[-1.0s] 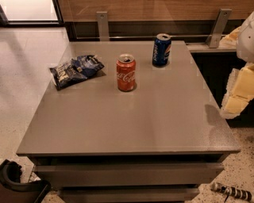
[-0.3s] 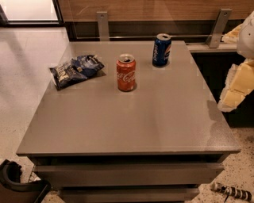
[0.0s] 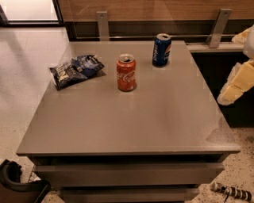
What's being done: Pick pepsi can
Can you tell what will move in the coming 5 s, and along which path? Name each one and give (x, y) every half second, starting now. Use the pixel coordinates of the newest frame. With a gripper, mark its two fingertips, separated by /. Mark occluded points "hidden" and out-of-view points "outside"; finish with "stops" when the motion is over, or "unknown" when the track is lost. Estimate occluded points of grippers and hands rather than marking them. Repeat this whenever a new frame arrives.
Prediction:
white robot gripper with yellow fingers: (221, 101)/(233, 40) (212, 86)/(238, 36) (203, 68)/(236, 28) (196, 54)/(232, 20) (195, 53)/(231, 19) (188, 57)/(220, 28) (176, 60)/(202, 37) (164, 62)/(187, 41) (158, 62)/(180, 41) (154, 62)/(174, 41) (151, 58)/(166, 43)

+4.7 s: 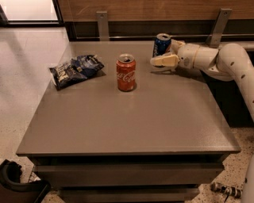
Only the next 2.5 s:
blue Pepsi can: (162, 50) (160, 50) (160, 48) (160, 45) (160, 42) (165, 31)
white robot gripper with yellow fingers: (152, 61)/(171, 42) (151, 57)/(163, 44) (150, 53)/(161, 43) (150, 51)/(161, 40) (150, 48)/(161, 37) (154, 38)/(166, 25)

